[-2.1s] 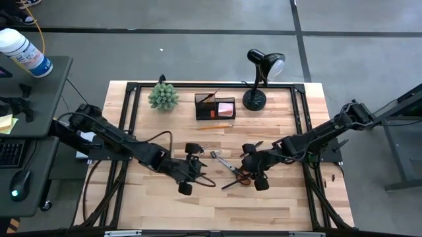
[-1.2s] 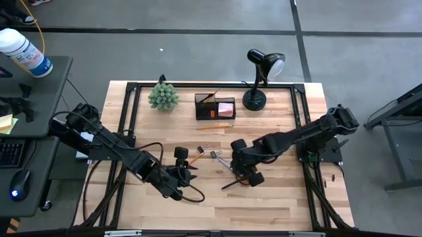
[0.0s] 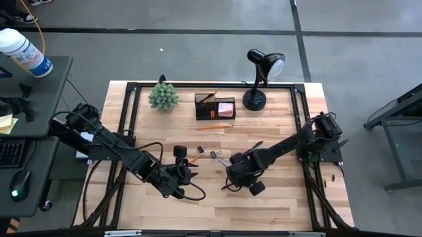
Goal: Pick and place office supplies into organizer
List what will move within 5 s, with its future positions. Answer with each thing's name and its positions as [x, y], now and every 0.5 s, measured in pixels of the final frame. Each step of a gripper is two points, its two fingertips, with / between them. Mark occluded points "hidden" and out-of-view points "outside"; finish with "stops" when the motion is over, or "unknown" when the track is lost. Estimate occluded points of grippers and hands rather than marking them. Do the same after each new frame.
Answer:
black pen: [236, 182] [236, 182] [236, 182] [236, 184] [237, 187] [238, 191] [239, 194] [239, 194] [239, 194] [238, 198] [238, 200]
robot's right gripper: [244, 182]/[241, 177] [243, 182]/[240, 177] [244, 183]/[241, 179] [243, 181]/[241, 179] [243, 183]/[243, 183] [241, 183]/[241, 183] [247, 194]/[247, 193] [249, 195]/[248, 191] [249, 195]/[248, 192] [247, 197]/[247, 197] [248, 196]/[248, 196]

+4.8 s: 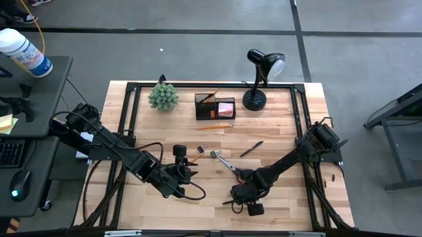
robot's right gripper: [248, 198]/[248, 198] [245, 201]/[245, 201] [250, 210]/[250, 210] [248, 219]/[248, 219] outside [258, 216]/[257, 214] [250, 205]/[249, 197] [249, 205]/[249, 199] [249, 204]/[248, 201] [249, 205]/[249, 205] [249, 209]/[248, 207]

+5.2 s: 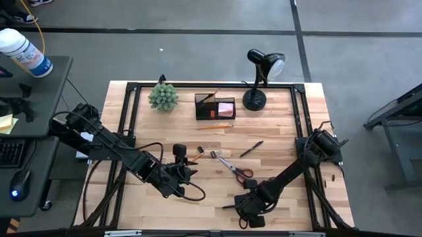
black pen: [238, 205] [238, 205] [238, 205] [237, 202] [237, 200] [237, 200] [237, 199] [233, 180] [229, 161] [220, 134] [218, 127]
robot's left gripper: [198, 164]/[197, 170] [198, 164]/[197, 170] [198, 164]/[197, 170] [197, 164]/[197, 170] [197, 163]/[197, 169] [197, 163]/[197, 169] [197, 163]/[197, 168] [196, 162]/[196, 168] [197, 164]/[197, 170] [208, 161]/[208, 168] [204, 130]/[206, 137]
robot's right gripper: [249, 209]/[248, 207] [248, 208]/[248, 205] [248, 205]/[247, 202] [248, 204]/[247, 201] [246, 199]/[245, 196] [246, 201]/[245, 199] [245, 198]/[244, 197] [244, 190]/[244, 189] [234, 163]/[234, 162] [226, 138]/[226, 137] [222, 129]/[223, 128]

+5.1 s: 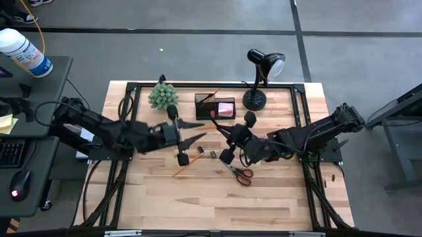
black pen: [218, 126] [214, 118] [212, 121] [210, 123] [208, 124] [207, 124] [207, 123] [210, 119] [212, 108] [214, 94] [212, 90]
robot's left gripper: [205, 126]/[207, 133] [206, 119]/[208, 126] [205, 115]/[207, 123] [208, 117]/[209, 125] [207, 116]/[208, 124] [210, 121]/[210, 123] [210, 121]/[210, 122] [211, 119]/[212, 120] [216, 102]/[216, 103] [220, 84]/[220, 84] [219, 84]/[219, 84]
robot's right gripper: [219, 128]/[219, 127] [217, 120]/[217, 120] [213, 123]/[214, 123] [211, 126]/[211, 126] [210, 126]/[210, 126] [210, 127]/[210, 127] [209, 129]/[210, 127] [215, 125]/[222, 113] [237, 132]/[242, 125] [252, 125]/[253, 124] [254, 125]/[254, 125]

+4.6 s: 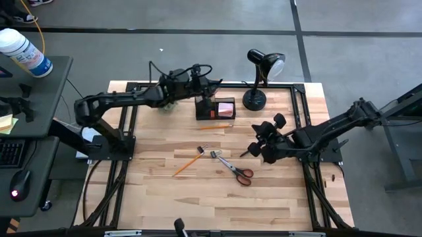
black pen: [214, 91] [212, 90] [207, 95] [206, 98] stops
robot's left gripper: [221, 83]/[221, 83] [217, 85]/[217, 85] [209, 90]/[209, 91] [205, 87]/[207, 89] [210, 97]/[211, 100] [217, 127]/[217, 127] [216, 148]/[216, 148] stops
robot's right gripper: [252, 125]/[252, 125] [254, 125]/[254, 125] [253, 122]/[253, 122] [251, 118]/[251, 118] [250, 120]/[250, 120] [253, 131]/[253, 131] [257, 141]/[256, 139] [258, 146]/[257, 143] [256, 148]/[254, 145] [258, 148]/[257, 147] [258, 150]/[258, 150]

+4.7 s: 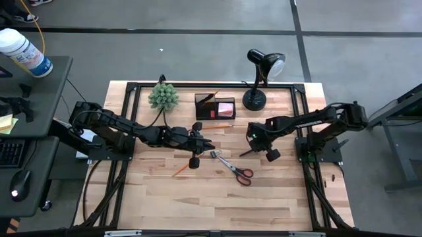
black pen: [252, 150] [250, 148] [249, 146] [247, 144] [247, 144] [245, 140] [237, 123] [229, 107] [215, 95] [204, 90] [200, 95]
robot's left gripper: [215, 148]/[215, 148] [215, 148]/[215, 148] [215, 147]/[215, 147] [215, 147]/[215, 147] [215, 146]/[215, 146] [215, 145]/[215, 145] [215, 145]/[215, 145] [215, 148]/[215, 148] [215, 128]/[215, 128] [196, 89]/[196, 90] [197, 89]/[198, 92]
robot's right gripper: [258, 149]/[258, 149] [258, 148]/[258, 148] [253, 140]/[253, 140] [255, 139]/[253, 136] [253, 139]/[250, 136] [253, 139]/[253, 138] [254, 136]/[253, 135] [230, 114]/[230, 113] [217, 99]/[217, 98] [204, 92]/[204, 92] [201, 101]/[201, 101]

